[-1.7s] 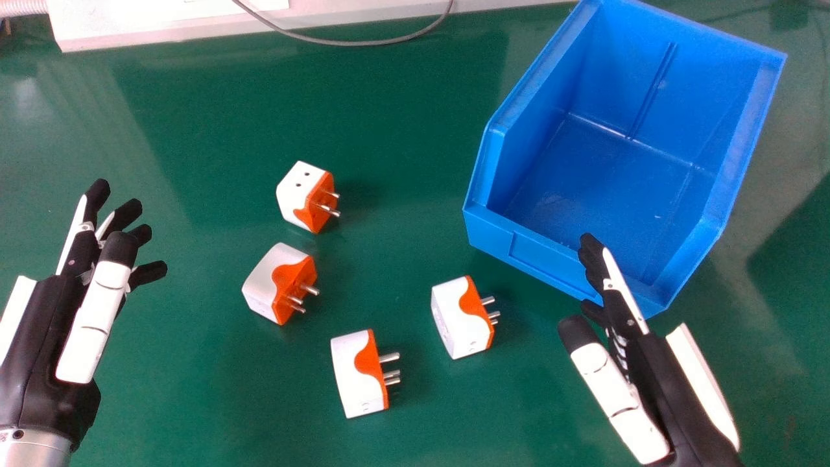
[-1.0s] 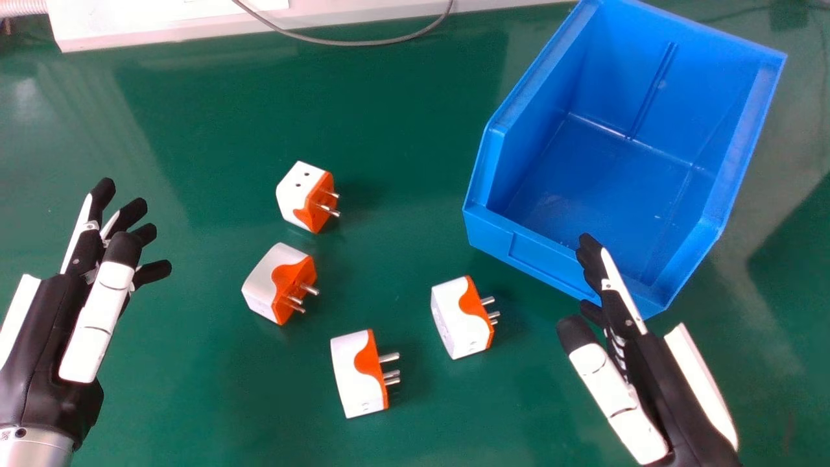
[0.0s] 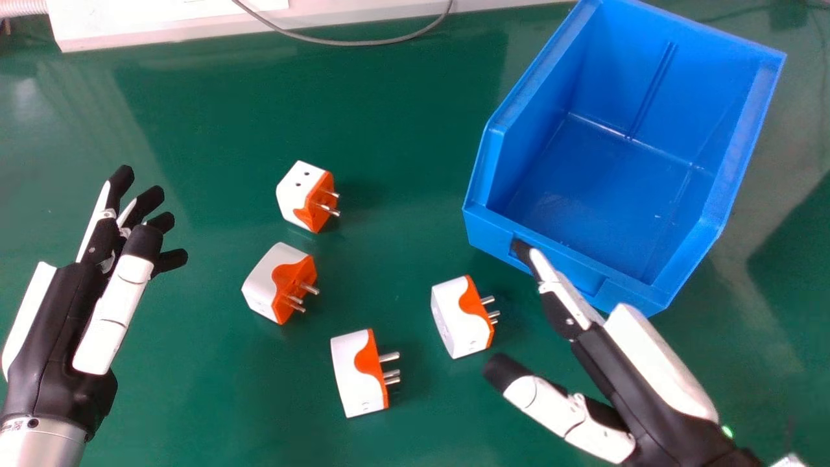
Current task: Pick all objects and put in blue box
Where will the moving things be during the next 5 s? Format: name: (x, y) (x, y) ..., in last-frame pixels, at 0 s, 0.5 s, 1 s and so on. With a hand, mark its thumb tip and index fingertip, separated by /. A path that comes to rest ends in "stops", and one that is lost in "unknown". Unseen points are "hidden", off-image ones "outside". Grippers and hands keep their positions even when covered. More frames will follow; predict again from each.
left robot hand: (149, 231)/(126, 170) (151, 225)/(129, 166) (152, 219)/(131, 161) (152, 214)/(131, 157) (152, 210)/(131, 153) (153, 208)/(133, 153) (154, 206)/(134, 153) (155, 206)/(136, 152) (156, 205)/(139, 152) (158, 203)/(140, 150) (160, 199)/(140, 147)
right robot hand: (492, 367)/(516, 245) (468, 375)/(462, 232) (448, 377)/(413, 221) (463, 386)/(407, 250) (476, 393)/(404, 277) (479, 384)/(408, 287) (482, 377)/(413, 294) (488, 371)/(421, 291) (491, 364)/(429, 286) (486, 365)/(427, 286) (475, 366)/(422, 295)

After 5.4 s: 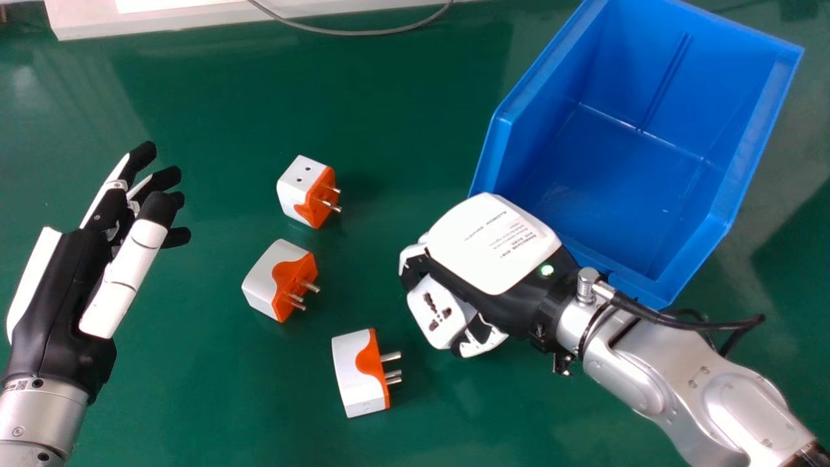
white and orange plug adapter: (446, 306) (450, 315) (441, 323) (436, 314) (475, 269) (556, 184) (611, 112) (619, 112) (613, 150) (620, 154) (618, 164)
left robot hand: (163, 197)/(150, 147) (169, 198)/(157, 148) (176, 200)/(163, 149) (175, 198)/(163, 148) (175, 198)/(163, 149) (172, 196)/(161, 146) (173, 196)/(155, 142) (175, 195)/(156, 141) (179, 195)/(160, 140) stops
right robot hand: (456, 350)/(409, 285) (460, 360)/(419, 297) (451, 370)/(412, 304) (443, 365)/(406, 292) (477, 325)/(447, 239) (545, 241)/(532, 151) (591, 164)/(591, 75) (602, 152)/(600, 74) (597, 187)/(590, 121) (603, 188)/(601, 124) (598, 189)/(599, 101)

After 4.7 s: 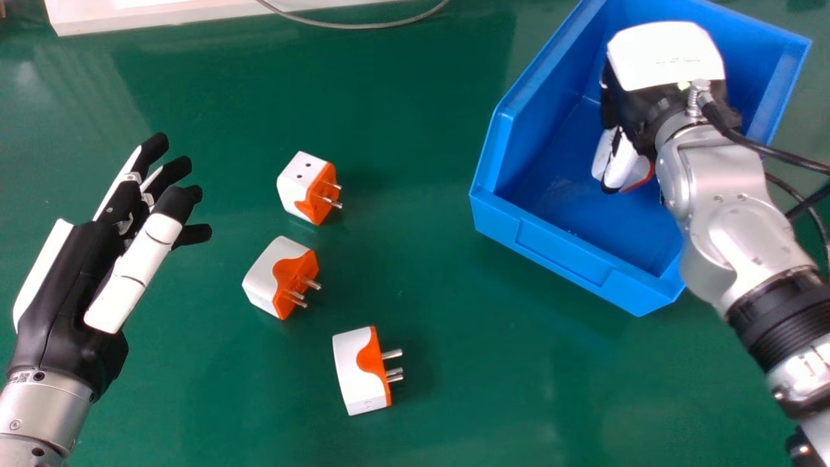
white and orange plug adapter: (624, 157) (615, 169) (610, 176) stops
right robot hand: (606, 188)/(608, 125) (593, 190)/(592, 85) (583, 190)/(584, 61) (573, 189)/(590, 55) (544, 201)/(568, 44) (498, 244)/(508, 53) (459, 377)/(420, 179) (385, 430)/(372, 232) (342, 454)/(351, 262) (343, 437)/(359, 263) (353, 434)/(351, 273)

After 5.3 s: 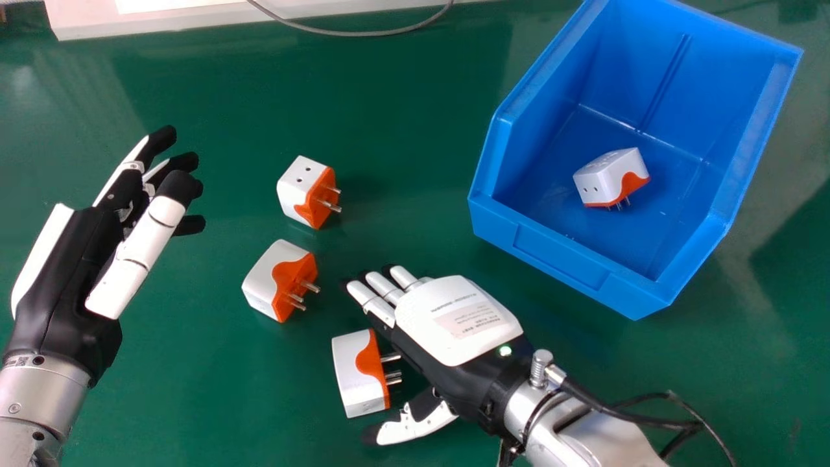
white and orange plug adapter: (361, 372) (361, 372) (361, 372) (361, 372) (358, 371) (356, 367) (359, 366) (366, 365) (374, 369) (391, 351) (414, 315)
left robot hand: (184, 175)/(171, 131) (184, 174)/(174, 130) (185, 171)/(175, 130) (187, 167)/(176, 126) (188, 163)/(177, 120) (188, 161)/(178, 119) (189, 157)/(179, 115) (188, 155)/(179, 113) (185, 154)/(179, 113) (182, 155)/(177, 114) (178, 156)/(174, 116)
right robot hand: (366, 437)/(348, 284) (367, 428)/(341, 286) (359, 420)/(337, 287) (356, 419)/(336, 296) (346, 420)/(336, 311) (337, 414)/(335, 320) (345, 417)/(332, 330) (352, 418)/(337, 331) (356, 424)/(349, 332) (368, 410)/(370, 309) (384, 377)/(398, 267)

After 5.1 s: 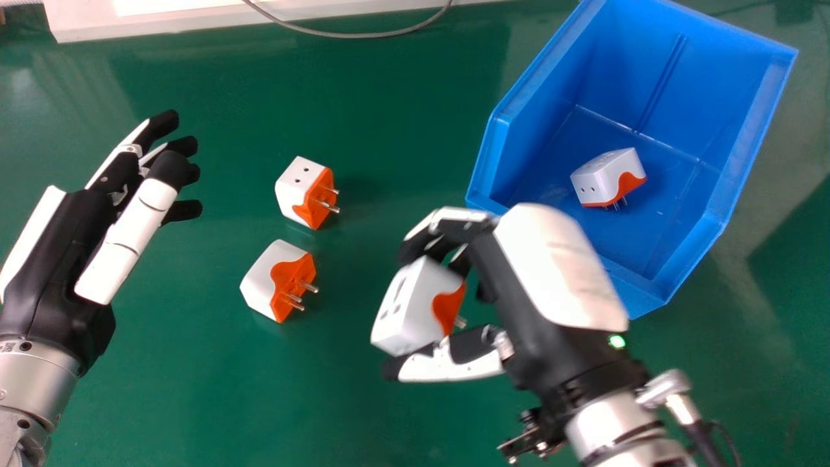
white and orange plug adapter: (610, 176) (610, 176) (610, 176) (610, 176) (617, 169) (617, 169) (615, 165) (601, 196) (595, 209) stops
white and orange plug adapter: (419, 307) (501, 238) (582, 169) (664, 100) (634, 126) (611, 143) (597, 150) stops
right robot hand: (388, 371)/(403, 258) (464, 296)/(489, 191) (541, 221)/(575, 124) (617, 147)/(660, 57) (597, 170)/(629, 90) (576, 185)/(600, 109) (571, 192)/(597, 119) (568, 180)/(606, 59) (554, 181)/(617, 26) (532, 191)/(630, 11) (490, 225)/(593, 24)

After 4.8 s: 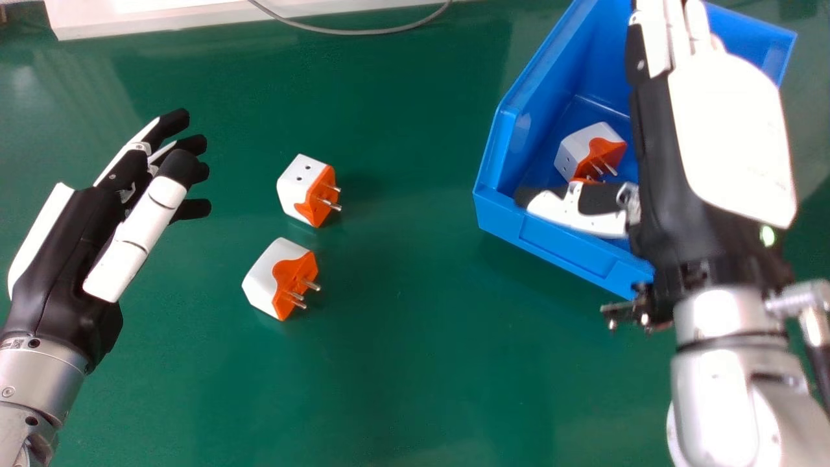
left robot hand: (187, 154)/(184, 115) (188, 166)/(181, 124) (190, 177)/(178, 133) (190, 186)/(175, 140) (190, 188)/(173, 140) (170, 193)/(156, 144) (155, 193)/(144, 144) (156, 193)/(143, 142) (162, 193)/(147, 139) (166, 192)/(152, 137) (169, 189)/(152, 135)
right robot hand: (519, 197)/(638, 3) (447, 268)/(526, 57) (375, 338)/(415, 112) (315, 392)/(314, 161) (301, 379)/(257, 189) (302, 367)/(224, 211) (312, 357)/(215, 235) (320, 338)/(218, 257) (335, 330)/(228, 269) (333, 320)/(233, 259) (328, 318)/(227, 259)

